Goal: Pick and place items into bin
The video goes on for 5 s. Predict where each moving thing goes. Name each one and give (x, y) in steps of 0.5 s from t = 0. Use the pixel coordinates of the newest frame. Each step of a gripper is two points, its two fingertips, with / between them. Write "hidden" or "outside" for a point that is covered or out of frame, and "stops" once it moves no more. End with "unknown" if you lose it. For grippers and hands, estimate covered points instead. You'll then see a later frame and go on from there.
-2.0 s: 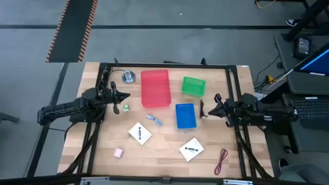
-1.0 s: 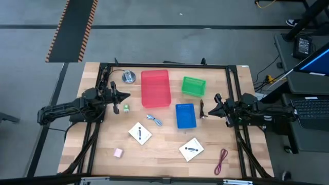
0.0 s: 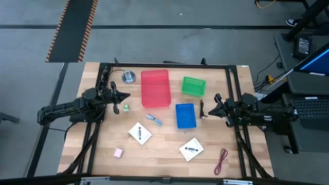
robot's left gripper: (131, 95)/(131, 95) (131, 95)/(131, 95) (131, 95)/(131, 95) (131, 95)/(131, 95) (131, 95)/(131, 95) (131, 95)/(131, 95) (130, 97)/(130, 97) (134, 96)/(134, 96) (138, 98)/(138, 98) (139, 96)/(139, 96) (138, 93)/(138, 93)
robot's right gripper: (209, 113)/(209, 113) (209, 113)/(209, 113) (209, 113)/(209, 113) (209, 113)/(209, 113) (209, 113)/(209, 113) (209, 113)/(209, 113) (207, 108)/(207, 108) (202, 101)/(202, 101) (197, 98)/(197, 98) (196, 98)/(196, 98) (201, 98)/(201, 98)

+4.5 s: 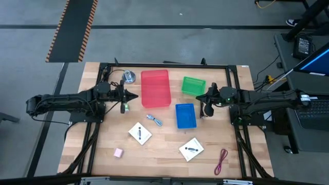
black coiled cable: (202, 109) hidden hidden hidden hidden (202, 109) (202, 109) (202, 109) (201, 105) (193, 102) (183, 101)
robot's left gripper: (139, 96)/(139, 96) (138, 93)/(138, 93) (139, 89)/(139, 90) (138, 86)/(138, 86) stops
robot's right gripper: (196, 98)/(196, 98) (201, 98)/(201, 98) (205, 107)/(205, 107) (204, 112)/(205, 112) (204, 111)/(207, 109) (201, 111)/(205, 108) (203, 112)/(207, 110) (205, 111)/(205, 111) (201, 108)/(201, 107) (190, 102)/(191, 102) (179, 100)/(179, 100)

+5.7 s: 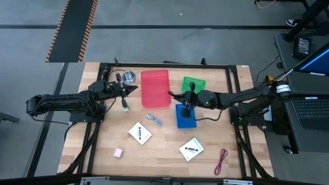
black coiled cable: (176, 97) (165, 92) (157, 91) (156, 94) (156, 95) stops
robot's left gripper: (138, 87)/(138, 87) (138, 87)/(138, 87) (138, 88)/(138, 88) (138, 88)/(138, 88) (138, 88)/(138, 88) (138, 89)/(138, 89) (138, 92)/(138, 92) (138, 99)/(138, 99) (138, 99)/(138, 99) (138, 98)/(138, 98) (138, 94)/(138, 99)
robot's right gripper: (173, 97)/(174, 96) (161, 92)/(161, 92) (158, 92)/(158, 91) (157, 95)/(157, 95) (157, 96)/(157, 94) (156, 95)/(156, 93) (155, 99)/(155, 99) (160, 105)/(160, 105) (170, 108)/(170, 108) (173, 108)/(173, 108) (174, 108)/(174, 108)

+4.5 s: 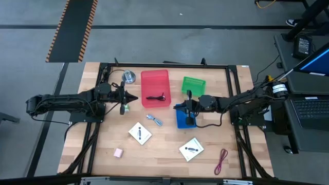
robot's left gripper: (138, 98)/(138, 98) (138, 94)/(138, 99) (137, 91)/(139, 98) (136, 95)/(139, 101) (124, 101)/(129, 106) (122, 103)/(129, 106) (124, 106)/(131, 108) (125, 107)/(132, 109) (126, 109)/(131, 111) (128, 110)/(131, 113) (135, 103)/(137, 106)

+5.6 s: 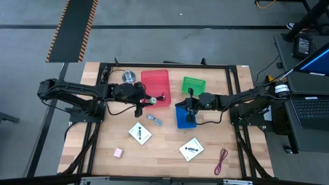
small green charger: (153, 100) (163, 105) (176, 108) (182, 110) (185, 111) (188, 112) (190, 113) (190, 113) hidden hidden (190, 113)
robot's left gripper: (153, 99)/(153, 104) (164, 104)/(164, 109) (176, 107)/(175, 111) (183, 110)/(182, 114) (184, 110)/(183, 115) (185, 109)/(184, 115) (175, 110)/(174, 116) (157, 116)/(157, 120) (148, 128)/(148, 128) (139, 132)/(139, 132) (133, 132)/(133, 132)
robot's right gripper: (175, 105)/(175, 105) (180, 106)/(180, 106) (183, 106)/(183, 106) (183, 105)/(183, 105) (184, 105)/(184, 105) (184, 105)/(184, 105) (184, 107)/(184, 107) (181, 112)/(181, 112) (174, 121)/(174, 121) (161, 126)/(161, 126) (156, 129)/(156, 127)

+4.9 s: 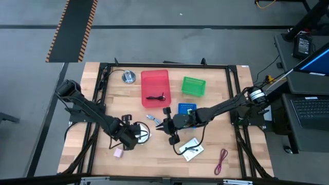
robot's right gripper: (156, 129)/(156, 128) (157, 130)/(156, 126) (156, 131)/(156, 127) (155, 130)/(154, 126) (155, 135)/(154, 131) (152, 138)/(151, 135) (151, 136)/(150, 133) (150, 134)/(149, 130) (147, 136)/(146, 133) (145, 136)/(145, 136) (147, 136)/(147, 135)

